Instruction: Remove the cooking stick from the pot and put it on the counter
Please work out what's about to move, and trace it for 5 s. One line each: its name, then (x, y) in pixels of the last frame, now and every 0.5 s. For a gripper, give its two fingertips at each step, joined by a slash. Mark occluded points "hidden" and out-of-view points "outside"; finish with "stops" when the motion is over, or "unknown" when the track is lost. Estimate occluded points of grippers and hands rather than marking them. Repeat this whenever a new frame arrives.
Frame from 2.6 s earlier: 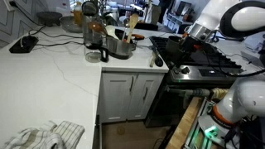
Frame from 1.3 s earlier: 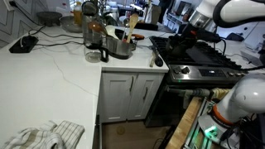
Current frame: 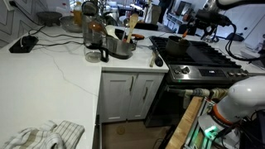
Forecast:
wooden spoon: (179, 42) (179, 42) (179, 42) (179, 42) (179, 42) (179, 42) (179, 42) (179, 42) (181, 39) (184, 32) (188, 22)
gripper: (201, 39)/(187, 35) (199, 38)/(186, 34) (197, 38)/(184, 34) (194, 39)/(182, 35) (190, 41)/(179, 37) (185, 43)/(177, 41) (183, 45)/(176, 43) (180, 48)/(176, 46) (180, 45)/(178, 44) (185, 35)/(182, 34) (184, 27)/(181, 26)

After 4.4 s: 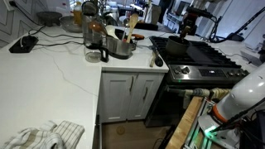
wooden spoon: (183, 34) (187, 24) (179, 30) (167, 39) (156, 48) (151, 51) (147, 54) (143, 56) stops
gripper: (184, 38)/(181, 37) (186, 28)/(183, 27) (171, 30)/(168, 28) (161, 40)/(158, 39) (156, 49)/(154, 48) (151, 52)/(149, 51) (147, 55)/(144, 54) (144, 56)/(142, 56) (144, 56)/(141, 56) (145, 56)/(139, 56) (154, 52)/(144, 51)

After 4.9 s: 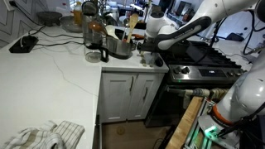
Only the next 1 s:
gripper: (150, 54)/(140, 53) (171, 45)/(158, 45) (190, 35)/(176, 35)

